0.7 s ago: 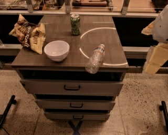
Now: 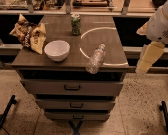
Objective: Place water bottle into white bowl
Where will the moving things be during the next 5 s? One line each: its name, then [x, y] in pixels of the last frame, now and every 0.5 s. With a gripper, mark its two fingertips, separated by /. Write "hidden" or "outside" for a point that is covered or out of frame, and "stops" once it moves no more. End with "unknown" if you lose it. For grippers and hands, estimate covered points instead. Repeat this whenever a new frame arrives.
robot gripper with yellow fingers: [139, 73]/[137, 32] [128, 67]/[132, 31] [117, 61]/[126, 30] [108, 55]/[123, 29] [102, 49]/[124, 31] [94, 45]/[125, 35] [88, 48]/[123, 40] [86, 51]/[122, 44] [84, 54]/[121, 48] [84, 57]/[117, 51] [88, 59]/[110, 55]

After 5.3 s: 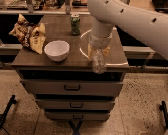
clear plastic water bottle: [98, 59] [100, 54] [101, 42] [97, 35] [93, 34] [83, 34] [72, 34] [69, 35] [67, 37] [65, 39] [65, 41]
robot gripper with yellow fingers: [90, 61]/[106, 57] [90, 55]/[105, 49] [91, 44]/[103, 37] [88, 39]/[97, 31] [86, 39]/[93, 30] [78, 41]/[82, 30] [70, 44]/[71, 31] [68, 45]/[65, 33] [66, 46]/[62, 34] [65, 48]/[60, 35] [67, 51]/[59, 34]

